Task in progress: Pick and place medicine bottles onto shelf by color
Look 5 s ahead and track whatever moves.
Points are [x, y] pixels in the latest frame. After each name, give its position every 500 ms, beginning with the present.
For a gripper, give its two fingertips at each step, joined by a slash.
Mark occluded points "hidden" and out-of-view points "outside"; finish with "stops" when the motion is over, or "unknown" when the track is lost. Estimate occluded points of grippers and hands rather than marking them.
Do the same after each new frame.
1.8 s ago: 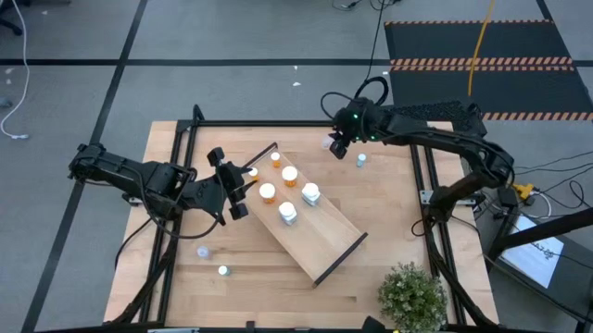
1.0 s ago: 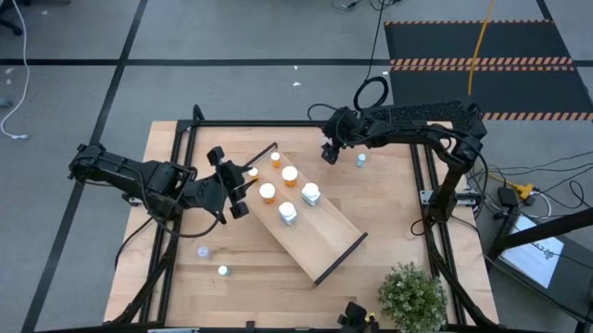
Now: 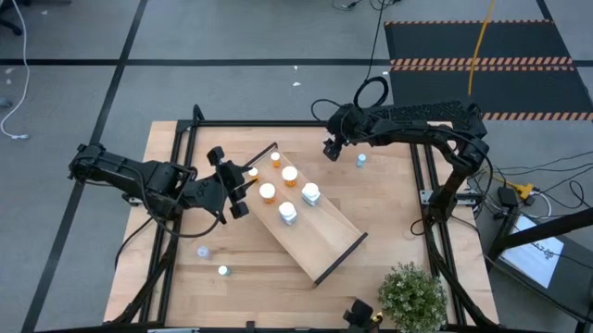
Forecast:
translucent lavender-capped medicine bottle: hidden hidden hidden hidden hidden [327, 194] [325, 200] [322, 208] [320, 215] stops
robot's left gripper: [253, 168]/[257, 179] [253, 168]/[258, 178] [253, 168]/[258, 178] [253, 168]/[258, 178] [255, 168]/[260, 178] [280, 177]/[283, 188] [291, 190]/[293, 202] [291, 203]/[293, 214] [305, 218]/[307, 235] [312, 210]/[320, 232] [316, 209]/[322, 224]
robot's right gripper: [324, 142]/[330, 132] [321, 144]/[328, 134] [321, 145]/[324, 139] [324, 141]/[328, 134] [338, 145]/[341, 136] [333, 188]/[332, 177] [319, 212]/[317, 200] [320, 224]/[315, 212] [325, 219]/[320, 207] stops

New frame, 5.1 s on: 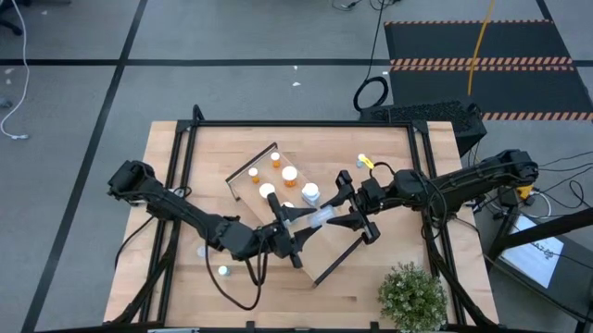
translucent lavender-capped medicine bottle: [321, 216] [320, 215] [313, 216] [304, 217] [289, 230] [274, 232] [268, 237] [265, 236] [265, 235] [266, 236] [280, 237]
robot's left gripper: [316, 209]/[321, 224] [316, 209]/[320, 220] [315, 211]/[319, 221] [303, 213]/[308, 224] [287, 231]/[290, 243] [270, 231]/[272, 242] [263, 235]/[265, 245] [260, 234]/[263, 244] [261, 232]/[265, 242] [262, 233]/[265, 242] [273, 228]/[276, 246]
robot's right gripper: [327, 220]/[321, 209] [326, 220]/[321, 209] [326, 223]/[320, 210] [338, 227]/[332, 206] [332, 227]/[330, 206] [315, 237]/[314, 215] [285, 240]/[283, 217] [273, 245]/[270, 223] [270, 247]/[266, 228] [270, 244]/[267, 233] [276, 246]/[273, 234]

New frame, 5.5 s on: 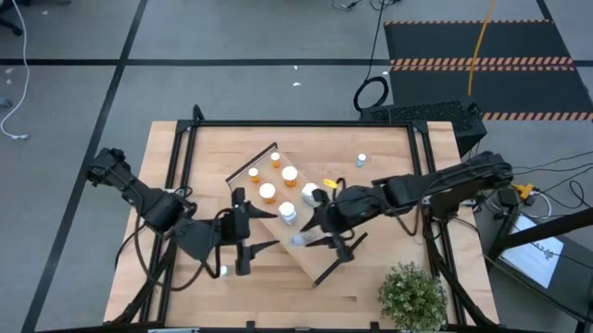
translucent lavender-capped medicine bottle: [303, 238] [319, 231] [332, 225] [327, 218] [324, 214] stops
robot's left gripper: [278, 217]/[281, 240] [292, 219]/[295, 239] [306, 209]/[310, 227] [313, 208]/[316, 227] [319, 217]/[319, 236] [320, 207]/[322, 233] [327, 200]/[328, 224] [328, 208]/[329, 219] [325, 204]/[327, 216] [326, 204]/[327, 216] [327, 207]/[329, 223]
robot's right gripper: [306, 245]/[302, 233] [332, 230]/[326, 220] [337, 232]/[330, 222] [334, 224]/[326, 214] [328, 219]/[321, 209] [330, 220]/[323, 211] [330, 220]/[323, 211] [330, 220]/[323, 211] [326, 219]/[318, 206] [329, 218]/[322, 207] [329, 218]/[323, 209]

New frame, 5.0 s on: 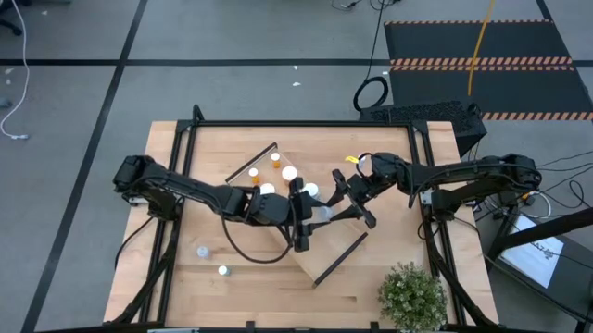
robot's left gripper: [327, 207]/[329, 223] [316, 201]/[320, 226] stops

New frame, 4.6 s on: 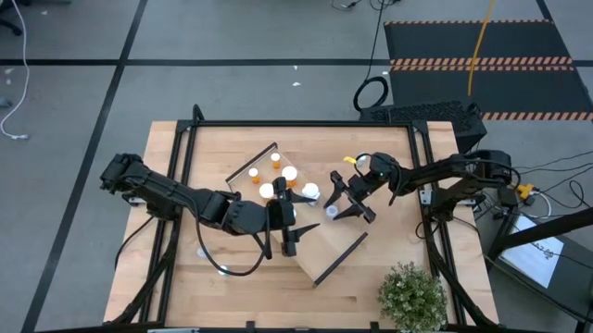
robot's left gripper: [316, 200]/[319, 223] [316, 200]/[319, 223] [316, 201]/[319, 223] [308, 213]/[311, 236] [274, 250]/[278, 271] [229, 253]/[234, 264] [202, 246]/[213, 260] [193, 248]/[210, 256] [196, 250]/[208, 255] [201, 242]/[213, 248] [202, 242]/[213, 248]
robot's right gripper: [333, 218]/[324, 208] [333, 216]/[324, 205] [340, 213]/[328, 198] [344, 205]/[334, 189] [361, 200]/[351, 183] stops

